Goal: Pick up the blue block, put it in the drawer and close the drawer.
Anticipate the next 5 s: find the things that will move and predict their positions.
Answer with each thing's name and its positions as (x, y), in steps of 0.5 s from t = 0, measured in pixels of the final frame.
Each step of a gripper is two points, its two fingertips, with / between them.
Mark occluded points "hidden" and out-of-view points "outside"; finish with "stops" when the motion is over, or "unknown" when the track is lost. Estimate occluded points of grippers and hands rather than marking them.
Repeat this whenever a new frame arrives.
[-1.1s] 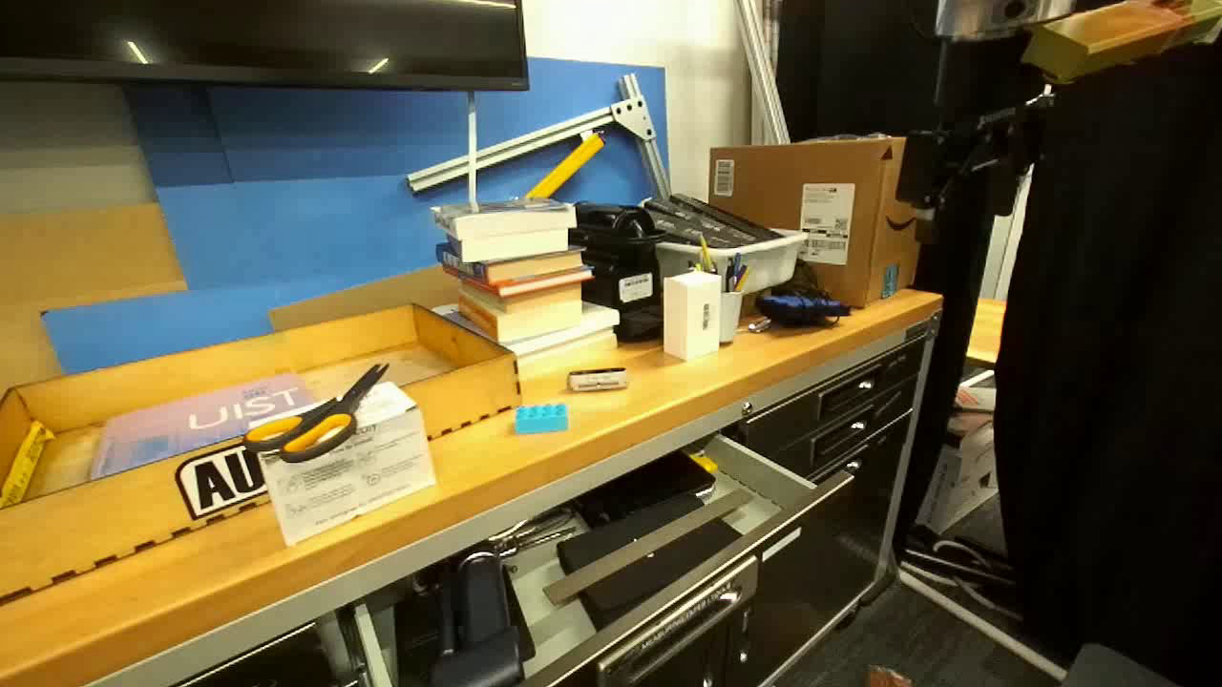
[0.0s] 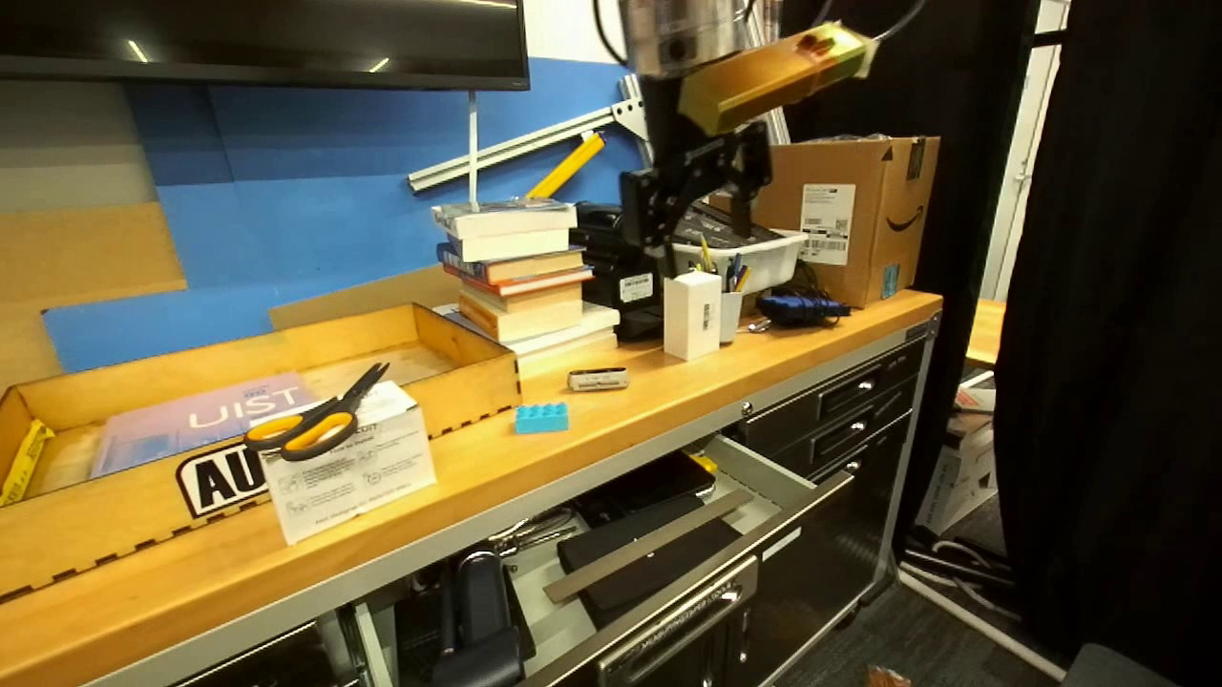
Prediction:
blue block: (540, 418) (540, 418) (540, 418) (540, 418) (548, 414) (596, 407) (670, 448) (680, 516) (689, 538) stops
gripper: (742, 235)/(675, 272) (625, 346)/(556, 381) (598, 379)/(529, 401) (573, 399)/(505, 416) (577, 404)/(528, 416) (617, 394)/(569, 410) (697, 430)/(646, 452) (703, 463)/(640, 497) (779, 413)/(716, 454) (855, 482)/(799, 529) (872, 535)/(823, 599)

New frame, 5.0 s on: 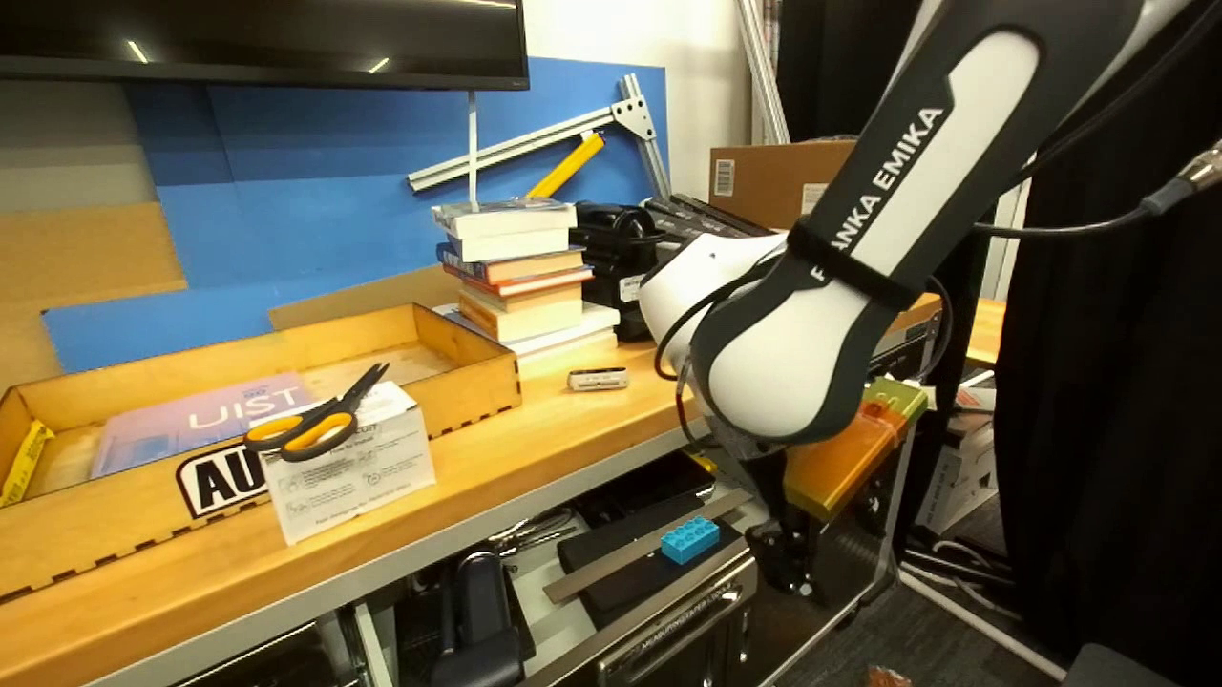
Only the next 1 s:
black metal drawer: (615, 571) (600, 564) (544, 557)
gripper: (872, 535)/(823, 599) (809, 540)/(755, 600) (709, 501)/(652, 546)

